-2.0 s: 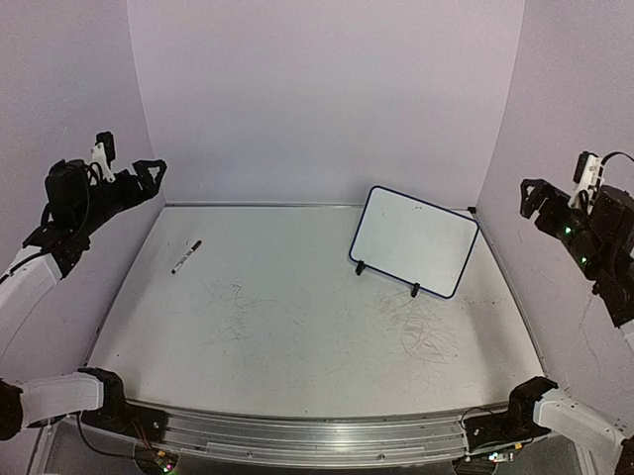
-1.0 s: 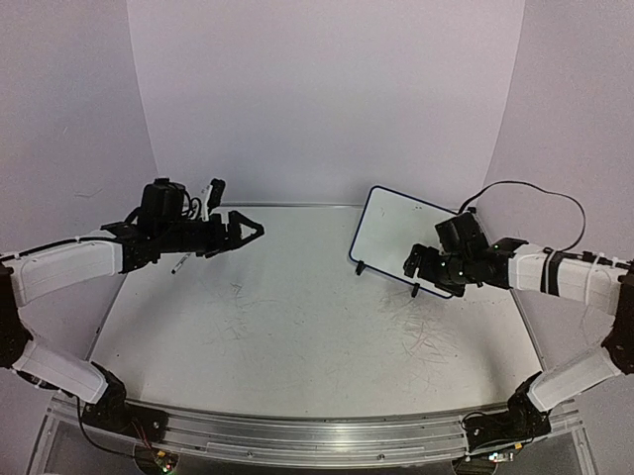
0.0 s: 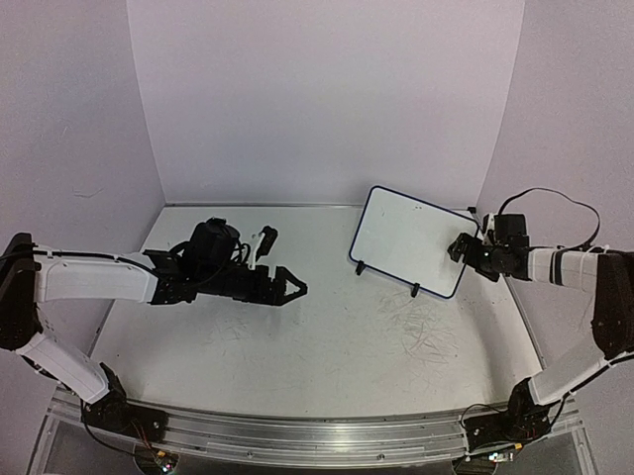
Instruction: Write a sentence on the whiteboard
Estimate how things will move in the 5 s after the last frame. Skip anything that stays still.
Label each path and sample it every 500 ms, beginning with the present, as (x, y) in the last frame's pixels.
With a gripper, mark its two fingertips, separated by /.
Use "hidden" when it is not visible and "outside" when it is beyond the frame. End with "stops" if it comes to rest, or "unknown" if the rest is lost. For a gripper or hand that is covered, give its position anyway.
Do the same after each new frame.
blue-framed whiteboard: (413, 241) (409, 241) (404, 239) (404, 239) (404, 239) (404, 239) (405, 239) (400, 243) (383, 259) (361, 280) (357, 285)
robot's left gripper: (277, 289)/(305, 289) (279, 286)/(306, 286) (280, 286)/(307, 286) (278, 280)/(307, 282) (271, 282)/(299, 282) (265, 279)/(294, 278) (264, 283)/(293, 282) (266, 279)/(297, 279) (264, 267)/(296, 268) (253, 256)/(287, 256) (226, 235)/(262, 230)
robot's right gripper: (449, 248)/(477, 263) (428, 237)/(454, 250) (427, 237)/(454, 251) (444, 252)/(476, 269) (400, 290)/(430, 306) (402, 283)/(421, 293) (408, 287)/(417, 291) (411, 290)/(415, 291) (409, 305)/(413, 305) (390, 328)/(394, 327) (385, 332)/(393, 331)

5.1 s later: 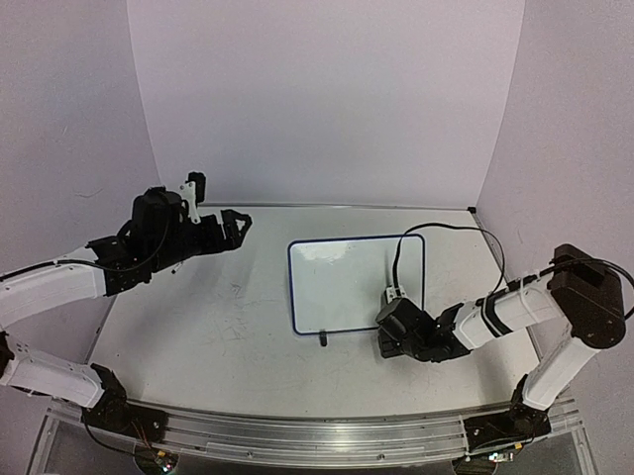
white marker: (186, 257) (186, 257) (186, 257) (186, 257) (186, 258) (189, 254) (201, 232) (259, 239) (287, 258) (304, 269) (313, 275)
red marker cap: hidden (197, 244) (197, 244) (197, 245) (194, 247) (194, 239) (206, 211) (265, 208) (291, 226) (308, 237) (316, 245)
robot's left gripper: (214, 227)/(249, 221) (181, 213)/(215, 203) (166, 250)/(195, 246) (182, 242)/(203, 242) (190, 249)/(196, 249) (191, 251)/(194, 251) (192, 205)/(194, 204) (278, 233)/(279, 233) (302, 248)/(304, 248) (306, 248)/(307, 248) (307, 247)/(312, 247)
robot's right gripper: (382, 334)/(397, 331) (385, 324)/(416, 324) (384, 307)/(417, 308) (398, 295)/(427, 295) (402, 280)/(431, 280) (400, 271)/(438, 272) (407, 254)/(446, 259) (334, 259)/(365, 259) (304, 275)/(319, 280) (299, 271)/(302, 273) (299, 274)/(300, 274)

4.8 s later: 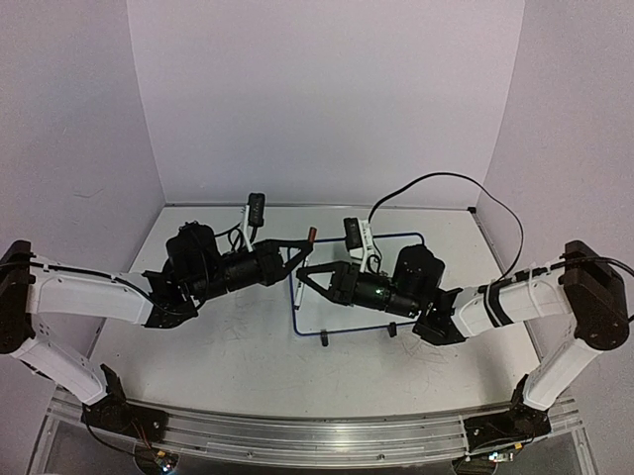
white marker: (305, 268) (325, 284) (333, 304) (335, 302) (335, 298) (335, 279) (339, 223) (337, 212) (334, 201) (338, 211) (341, 219)
red marker cap: (312, 237) (321, 257) (321, 283) (323, 280) (321, 275) (317, 255) (315, 204) (309, 197) (307, 191) (311, 200) (316, 209)
robot's left gripper: (309, 247)/(310, 247) (295, 248)/(312, 249) (310, 266)/(320, 266) (317, 281)/(327, 279) (322, 282)/(326, 281) (317, 258)/(319, 258) (317, 206)/(318, 205) (309, 206)/(310, 205) (309, 193)/(309, 191) (315, 210)/(314, 208) (318, 213)/(317, 211)
robot's right gripper: (298, 273)/(299, 273) (318, 288)/(319, 287) (330, 311)/(331, 309) (331, 306)/(332, 304) (331, 307)/(333, 305) (336, 295)/(363, 275) (365, 209)/(381, 213) (361, 203)/(358, 214) (346, 199)/(345, 206) (342, 204)/(341, 211) (336, 211)/(335, 217)

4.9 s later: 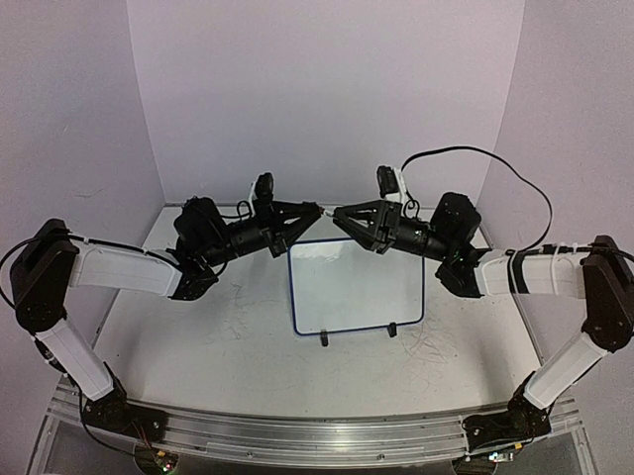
white marker: (341, 219) (340, 218) (344, 217) (380, 213) (415, 208) (432, 204) (440, 200) (441, 195) (446, 193) (446, 204) (425, 210)
red marker cap: (316, 209) (313, 208) (305, 208) (264, 212) (222, 215) hidden hidden hidden hidden (218, 298) (218, 298)
robot's left gripper: (318, 212)/(317, 210) (315, 212)/(315, 210) (313, 211)/(313, 209) (310, 211)/(310, 209) (206, 183)/(206, 181) (208, 278)/(211, 277) (196, 289)/(198, 289) (198, 304)/(204, 303) (185, 296)/(210, 287) (192, 271)/(220, 262) (243, 269)/(260, 267)
robot's right gripper: (336, 212)/(335, 218) (334, 211)/(333, 214) (331, 211)/(331, 215) (331, 213)/(331, 214) (402, 207)/(402, 208) (433, 208)/(435, 208) (440, 197)/(442, 197) (439, 194)/(441, 194) (444, 191)/(446, 191) (442, 199)/(445, 199) (435, 210)/(438, 210)

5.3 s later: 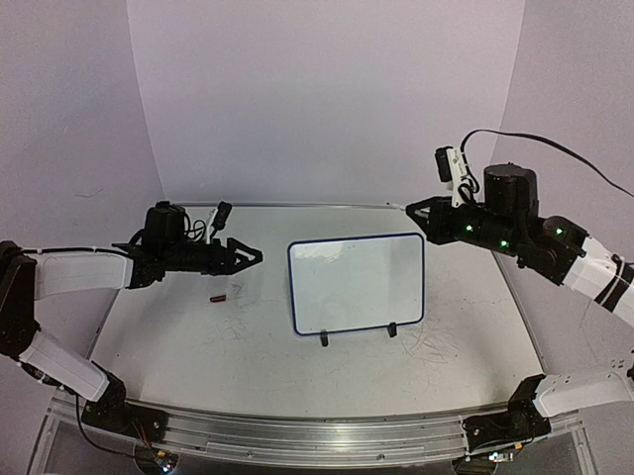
white marker: (411, 211) (389, 217) (386, 214) (372, 214) (363, 218) (346, 240) (334, 257) (334, 254) (331, 257) (325, 260) (323, 258)
robot's left gripper: (246, 259)/(261, 257) (263, 256)/(276, 252) (269, 263)/(277, 261) (268, 267)/(276, 265) (275, 264)/(282, 261) (286, 273)/(289, 271) (291, 271)/(293, 270) stops
robot's right gripper: (410, 209)/(412, 209) (388, 215)/(390, 214) (380, 213)/(383, 213) (368, 211)/(370, 211) (360, 214)/(363, 214) (340, 235)/(343, 234) (327, 255)/(330, 254) (328, 252)/(331, 252) (324, 260)/(326, 260) (317, 258)/(320, 257) (316, 257)/(319, 256)

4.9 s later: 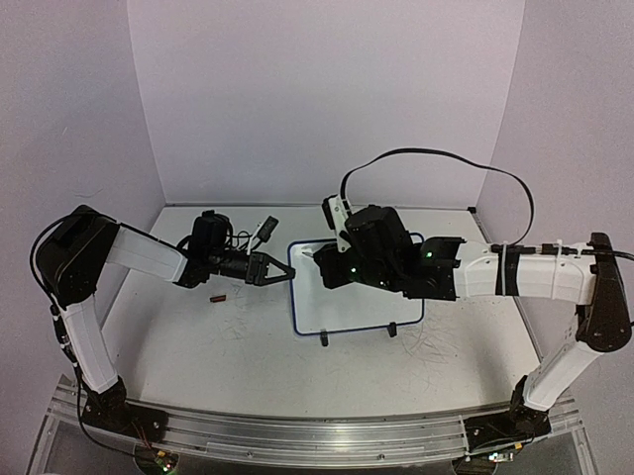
white marker: (323, 257) (322, 260) (323, 260) (324, 261) (325, 261) (322, 262) (318, 263) (316, 265) (314, 268) (315, 272) (316, 276)
robot's right gripper: (316, 257)/(319, 256) (315, 259)/(318, 258) (316, 258)/(319, 257) (316, 260)/(319, 260) (318, 258)/(321, 258) (317, 260)/(320, 259) (312, 259)/(315, 259) (310, 262)/(313, 261) (308, 264)/(311, 264) (309, 270)/(312, 269) (311, 278)/(314, 277)

